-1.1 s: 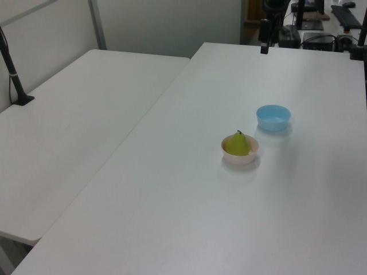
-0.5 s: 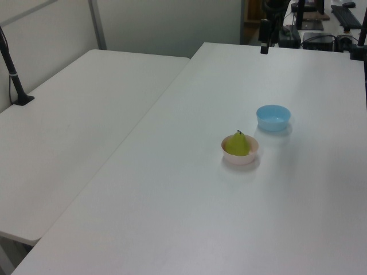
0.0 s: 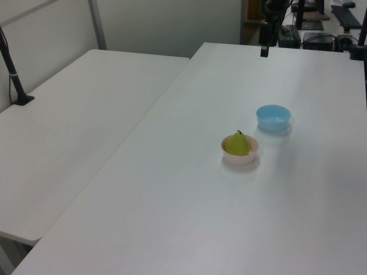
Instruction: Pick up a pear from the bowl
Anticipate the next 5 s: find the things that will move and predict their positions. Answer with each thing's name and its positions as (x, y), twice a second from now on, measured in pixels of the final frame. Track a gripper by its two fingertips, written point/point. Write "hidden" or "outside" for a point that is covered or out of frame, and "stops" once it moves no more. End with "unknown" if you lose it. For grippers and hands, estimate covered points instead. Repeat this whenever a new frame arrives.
green pear: (237, 145) (237, 145) (237, 145) (237, 145) (237, 145) (237, 145) (237, 133) (237, 116) (233, 104) (231, 111) (231, 111)
gripper: (272, 47)/(264, 57) (263, 78)/(261, 91) (249, 119)/(249, 134) (243, 131)/(243, 146) (241, 137)/(241, 151) (241, 139)/(241, 151) (241, 129)/(241, 140) (242, 110)/(241, 122) (239, 99)/(235, 109) (241, 99)/(236, 112) (241, 78)/(235, 93)

